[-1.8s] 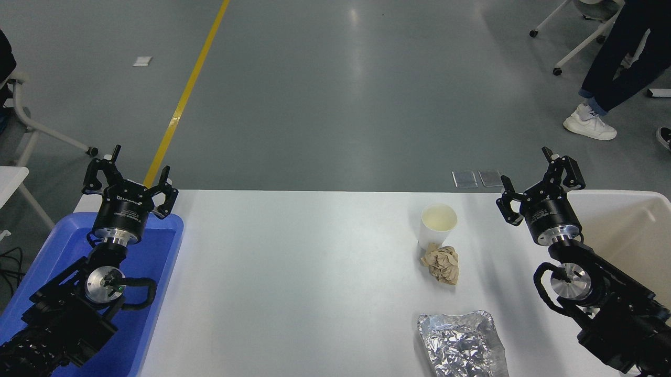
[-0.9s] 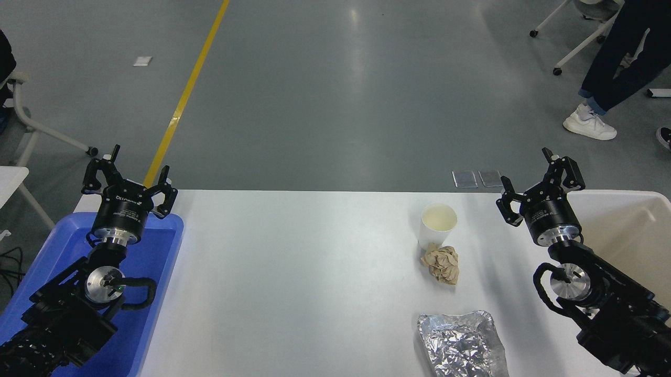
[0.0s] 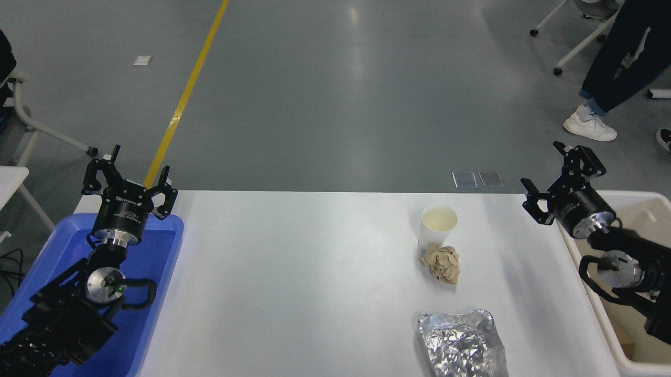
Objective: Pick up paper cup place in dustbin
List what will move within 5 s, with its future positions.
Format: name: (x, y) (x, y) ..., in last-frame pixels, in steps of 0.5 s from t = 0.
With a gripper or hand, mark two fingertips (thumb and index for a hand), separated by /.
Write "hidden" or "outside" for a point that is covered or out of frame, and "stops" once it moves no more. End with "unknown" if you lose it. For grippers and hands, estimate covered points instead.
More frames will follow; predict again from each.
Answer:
walking person's left hand: outside outside outside outside outside outside outside outside (58, 6)/(50, 9) (84, 11)/(84, 18) (136, 34)/(133, 41)
robot's right gripper: (551, 145)/(522, 178) (521, 139)/(530, 178) (496, 148)/(541, 169) (489, 126)/(549, 134) (481, 151)/(543, 155) (468, 206)/(520, 210) (446, 208)/(490, 211) (430, 222)/(468, 228) (431, 220)/(469, 226) (435, 209)/(471, 218) (451, 226)/(455, 227)

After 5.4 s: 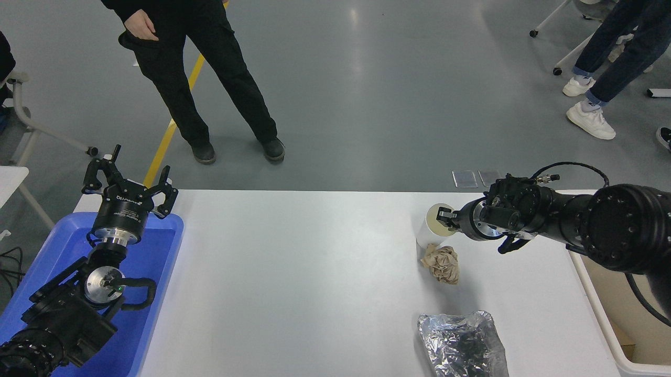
white paper cup: (436, 226) (454, 211) (459, 156) (471, 111) (593, 146) hidden hidden (654, 265) (633, 285) hidden hidden
walking person's left hand: (154, 30)/(156, 40) (136, 14)/(139, 23) outside outside outside outside outside outside outside outside outside
seated person's hand: outside outside outside outside outside outside outside outside outside (19, 103)/(30, 113) (24, 90)/(38, 103)
robot's right gripper: (455, 228)/(455, 228) (473, 213)/(473, 213) (486, 157)/(486, 157) (504, 105)/(504, 105) (631, 148)/(631, 148) outside outside outside outside (660, 247)/outside (616, 231)/(665, 256)

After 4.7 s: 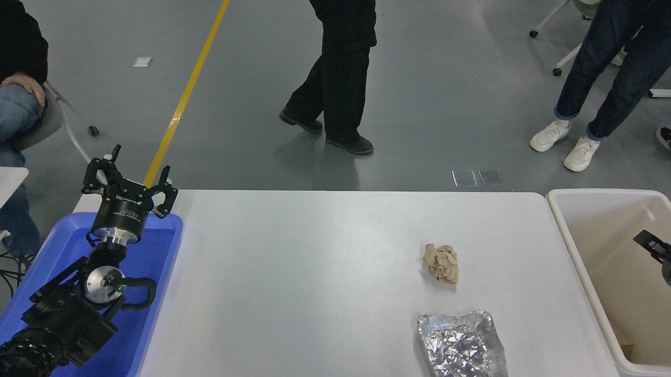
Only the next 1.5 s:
robot's right gripper: (647, 243)/outside (588, 231)/(637, 254) (509, 185)/(561, 199) (460, 175)/(515, 177)

